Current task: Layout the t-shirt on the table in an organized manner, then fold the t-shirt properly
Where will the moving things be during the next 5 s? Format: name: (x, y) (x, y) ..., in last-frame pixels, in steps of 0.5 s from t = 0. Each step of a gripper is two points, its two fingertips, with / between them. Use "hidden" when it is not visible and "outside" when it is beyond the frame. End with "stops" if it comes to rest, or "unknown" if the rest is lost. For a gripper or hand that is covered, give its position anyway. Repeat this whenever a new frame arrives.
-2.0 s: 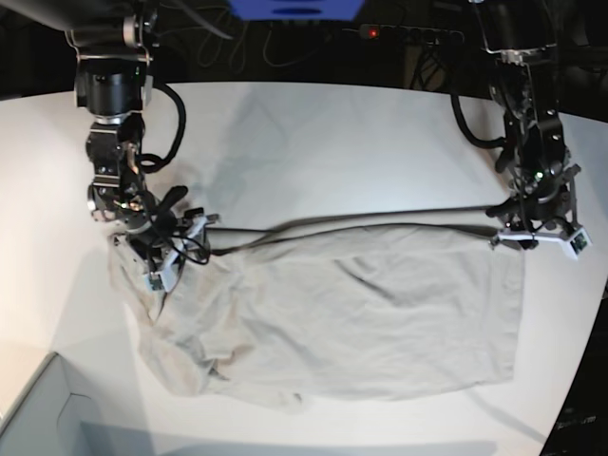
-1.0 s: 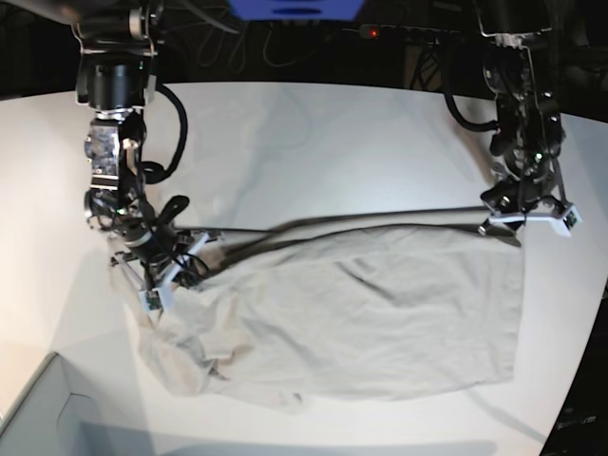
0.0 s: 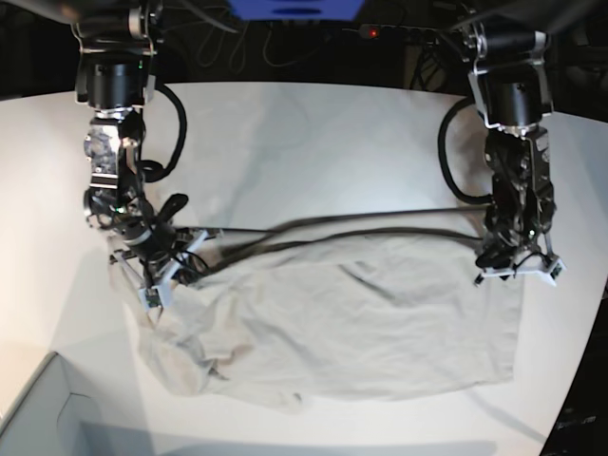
light grey t-shirt: (323, 310) (323, 310) (323, 310) (323, 310) (323, 310) (323, 310) (323, 310) (323, 310) (323, 310) (329, 289) (335, 268)
robot's left gripper: (512, 248)/(500, 264) (507, 286)/(492, 300) (531, 264)/(514, 278) (534, 243)/(519, 257) (516, 246)/(501, 259) (511, 241)/(496, 254) (508, 251)/(498, 259) (509, 269)/(508, 270) (522, 273)/(522, 273) (535, 200)/(534, 200) (569, 165)/(569, 165)
robot's right gripper: (193, 279)/(191, 279) (188, 272)/(187, 272) (190, 272)/(189, 272) (190, 271)/(189, 271) (190, 272)/(189, 272) (190, 272)/(189, 273) (190, 272)/(189, 272) (189, 272)/(188, 272) (185, 260)/(183, 261) (178, 202)/(176, 203) (188, 118)/(186, 118)

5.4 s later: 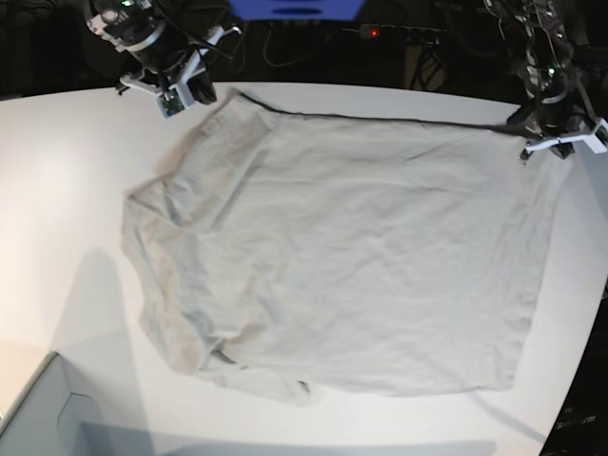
light grey t-shirt: (339, 252) (339, 252) (339, 252) (339, 252) (338, 251) (337, 250) (337, 250) (337, 249) (335, 247) (333, 246) (337, 265)
robot's left gripper: (564, 153)/(563, 154) (559, 151)/(558, 151) (556, 150)/(556, 150) (555, 154)/(555, 154) (554, 153)/(554, 153) (555, 127)/(550, 148) (578, 131)/(571, 152) (557, 154)/(556, 157) (562, 159)/(561, 160) (563, 161)/(563, 162) (575, 182)/(575, 183)
robot's right gripper: (213, 99)/(212, 99) (177, 193)/(151, 199) (192, 193)/(168, 201) (197, 177)/(181, 183) (186, 145)/(185, 146) (184, 121)/(183, 121) (185, 118)/(183, 118) (185, 109)/(183, 109) (182, 85)/(181, 86) (197, 86)/(195, 86) (182, 156)/(180, 156)

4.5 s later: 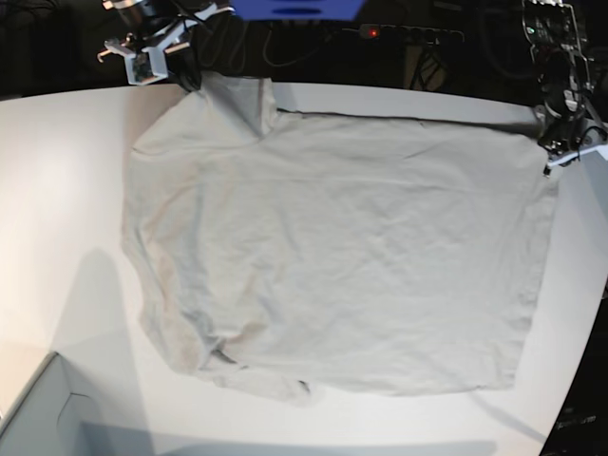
light grey t-shirt: (333, 246) (337, 265) (340, 282) (339, 292) (338, 298) stops
robot's left gripper: (563, 161)/(563, 162) (575, 182)/(575, 183) (576, 232)/(576, 233) (567, 252)/(567, 253) (562, 263)/(561, 265) (563, 285)/(563, 286) (560, 288)/(555, 298) (558, 254)/(542, 283) (566, 204)/(552, 233) (549, 226)/(542, 237) (548, 229)/(548, 229)
robot's right gripper: (197, 86)/(195, 86) (182, 156)/(180, 156) (175, 236)/(174, 236) (179, 299)/(178, 300) (182, 314)/(181, 314) (182, 322)/(181, 322) (198, 315)/(182, 318) (190, 249)/(169, 254) (159, 216)/(138, 219) (150, 215)/(129, 218) (151, 220)/(129, 222)

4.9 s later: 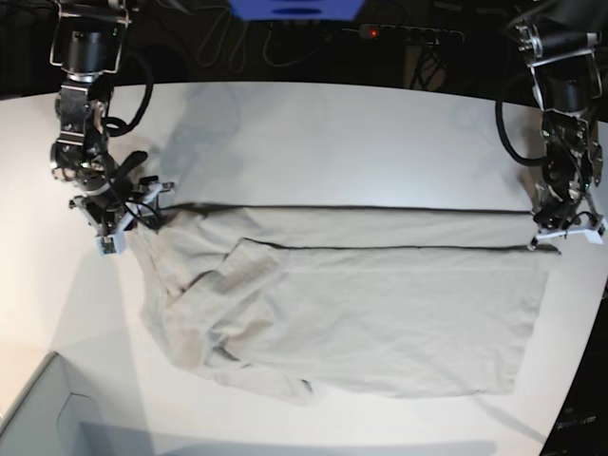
light grey t-shirt: (335, 299) (332, 301) (332, 325) (322, 295) (319, 256) (316, 224) (314, 217) (313, 211) stops
robot's left gripper: (548, 229)/(548, 230) (548, 232)/(547, 233) (556, 306)/(555, 306) (560, 247)/(560, 248) (543, 168)/(543, 169) (539, 142)/(538, 142) (544, 146)/(544, 147) (552, 140)/(541, 154) (575, 155)/(561, 174) (602, 220)/(587, 240) (595, 248)/(566, 275)
robot's right gripper: (156, 222)/(133, 225) (124, 243)/(122, 243) (91, 302)/(89, 302) (103, 232)/(100, 232) (103, 161)/(101, 161) (104, 130)/(102, 130) (106, 116)/(103, 117) (105, 109)/(99, 111) (83, 134)/(64, 136) (95, 239)/(75, 242) (142, 301)/(121, 302)

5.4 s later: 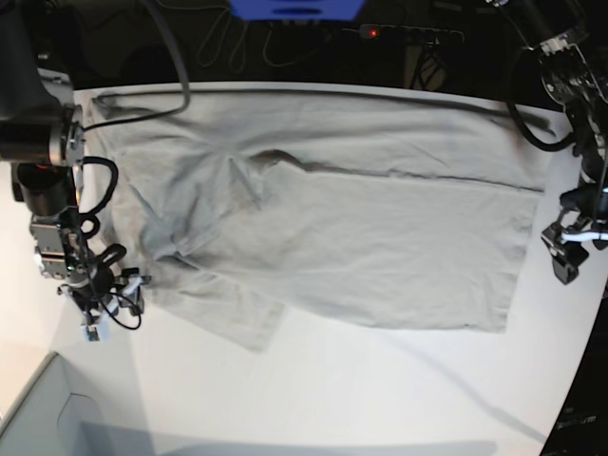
light grey t-shirt: (313, 211) (313, 211) (313, 211) (313, 211) (310, 211) (308, 211) (308, 200) (308, 189) (308, 178) (308, 169) (308, 169)
robot's left gripper: (597, 248)/(565, 277) (578, 260)/(545, 286) (540, 295)/(506, 317) (527, 273)/(490, 286) (512, 277)/(508, 278) (509, 277)/(508, 277) (499, 286)/(498, 286) (534, 291)/(533, 291) (534, 228)/(534, 229) (538, 205)/(528, 213) (562, 262)/(545, 276)
robot's right gripper: (140, 310)/(118, 311) (157, 285)/(135, 287) (146, 284)/(145, 284) (146, 284)/(145, 284) (145, 286)/(143, 287) (103, 285)/(102, 284) (106, 292)/(104, 292) (93, 265)/(91, 265) (93, 195)/(92, 194) (112, 190)/(95, 190) (102, 209)/(83, 209)

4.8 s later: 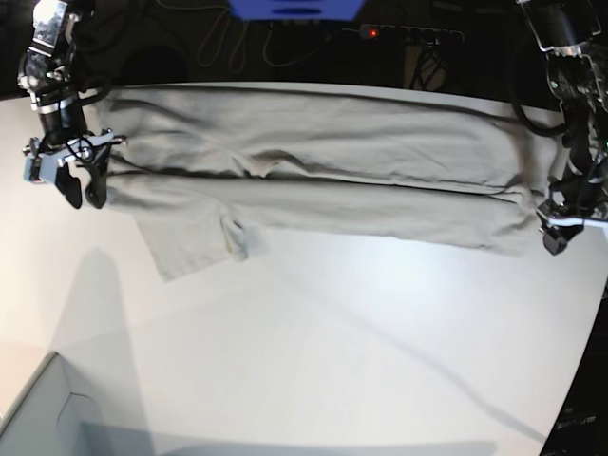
light grey t-shirt: (308, 169) (308, 169) (308, 169) (308, 169) (308, 169) (308, 169) (310, 182) (315, 212) (315, 210) (318, 201) (324, 183)
robot's left gripper: (569, 230)/(553, 244) (529, 255)/(511, 269) (525, 250)/(507, 263) (509, 253)/(496, 259) (506, 252)/(505, 253) (506, 251)/(505, 252) (518, 265)/(516, 266) (534, 304)/(532, 305) (540, 318)/(538, 319) (544, 317)/(543, 318) (546, 295)/(545, 296)
robot's right gripper: (100, 204)/(81, 204) (109, 210)/(89, 210) (101, 243)/(81, 244) (155, 278)/(135, 284) (165, 277)/(145, 279) (180, 264)/(165, 267) (160, 314)/(159, 315) (141, 361)/(140, 362) (140, 332)/(139, 332) (142, 296)/(141, 296) (160, 220)/(159, 220)

